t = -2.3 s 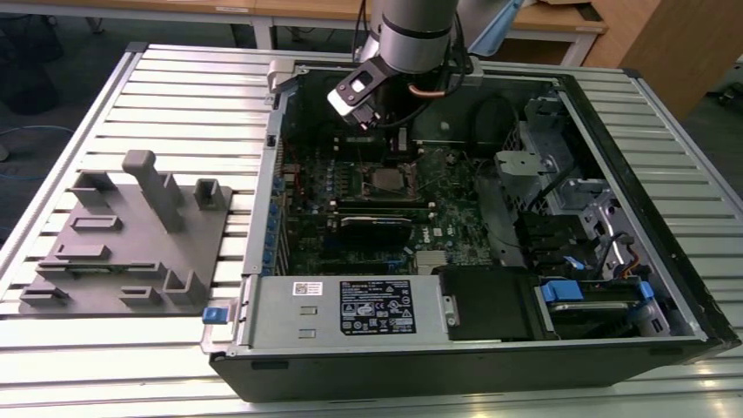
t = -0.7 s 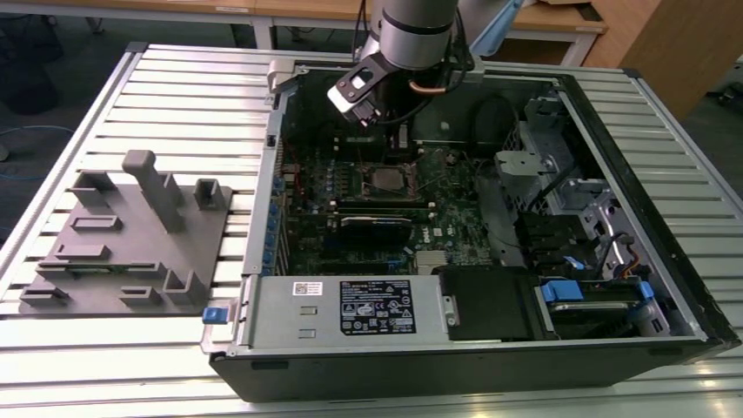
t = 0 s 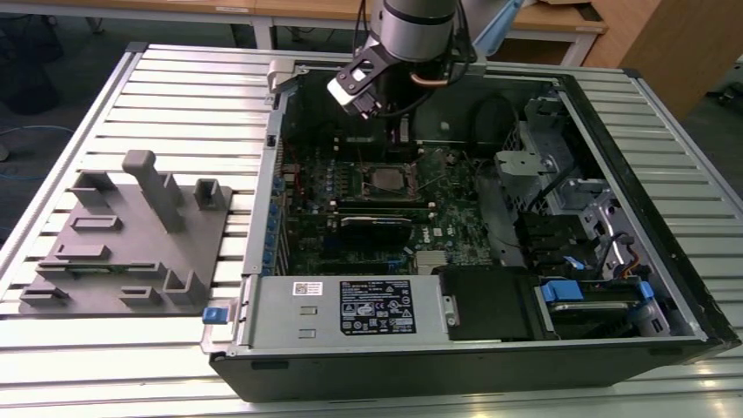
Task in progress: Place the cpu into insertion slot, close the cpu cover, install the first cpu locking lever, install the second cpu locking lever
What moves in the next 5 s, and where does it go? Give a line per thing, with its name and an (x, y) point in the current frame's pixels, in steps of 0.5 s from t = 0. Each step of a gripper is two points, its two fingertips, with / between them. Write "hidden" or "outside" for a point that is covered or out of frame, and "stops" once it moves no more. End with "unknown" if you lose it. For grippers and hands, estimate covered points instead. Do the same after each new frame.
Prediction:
gripper: (392, 166)/(392, 165) (392, 163)/(392, 162) (393, 162)/(393, 161) (394, 162)/(394, 161) (395, 162)/(394, 161) (395, 162)/(395, 161) (396, 162)/(396, 161) (396, 162)/(396, 161) (398, 162)/(398, 161) (403, 162)/(403, 161) (408, 162)/(408, 161)

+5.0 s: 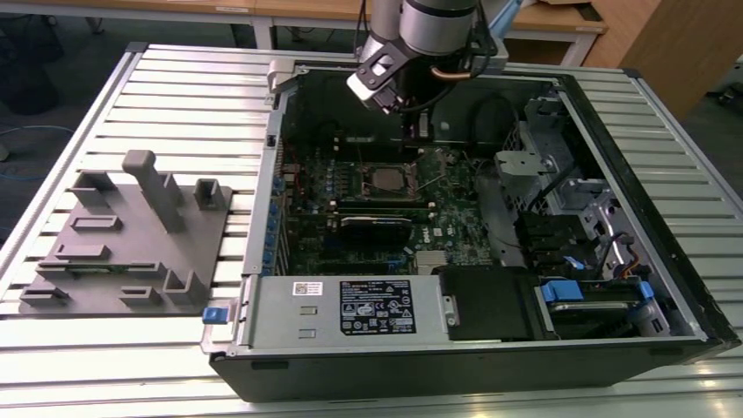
gripper: (408, 162)/(408, 161) (411, 162)/(411, 161) (411, 161)/(411, 160) (412, 157)/(412, 157) (413, 157)/(413, 157) (414, 157)/(413, 157) (415, 157)/(415, 157) (420, 157)/(419, 157) (424, 157)/(424, 157) (428, 157)/(428, 157) (431, 157)/(431, 157)

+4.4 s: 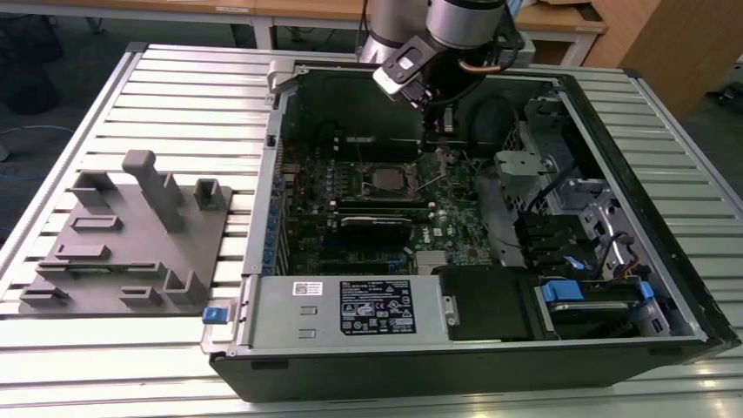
gripper: (427, 157)/(427, 157) (431, 157)/(430, 157) (434, 158)/(434, 157) (439, 158)/(439, 157) (446, 158)/(446, 157) (453, 158)/(453, 157) (456, 157)/(456, 157) (458, 159)/(457, 158) (457, 163)/(457, 162) (456, 166)/(456, 165) (455, 168)/(455, 168)

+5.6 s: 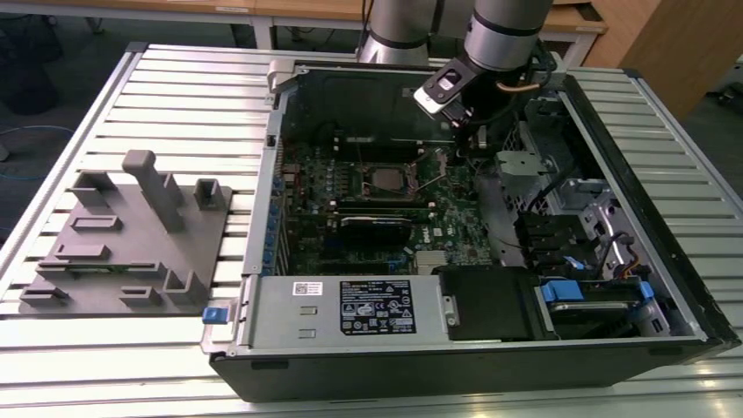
metal CPU socket cover: (431, 170) (428, 168) (426, 167) (424, 165) (416, 166) (406, 168) (396, 171) (392, 176) stops
gripper: (455, 169)/(455, 169) (454, 169)/(454, 169) (449, 169)/(449, 169) (443, 169)/(443, 169) (435, 170)/(435, 169) (425, 170)/(425, 169) (415, 170)/(415, 170) (405, 170)/(405, 170) (402, 170)/(401, 170) (401, 170)/(401, 170) (395, 171)/(395, 171)

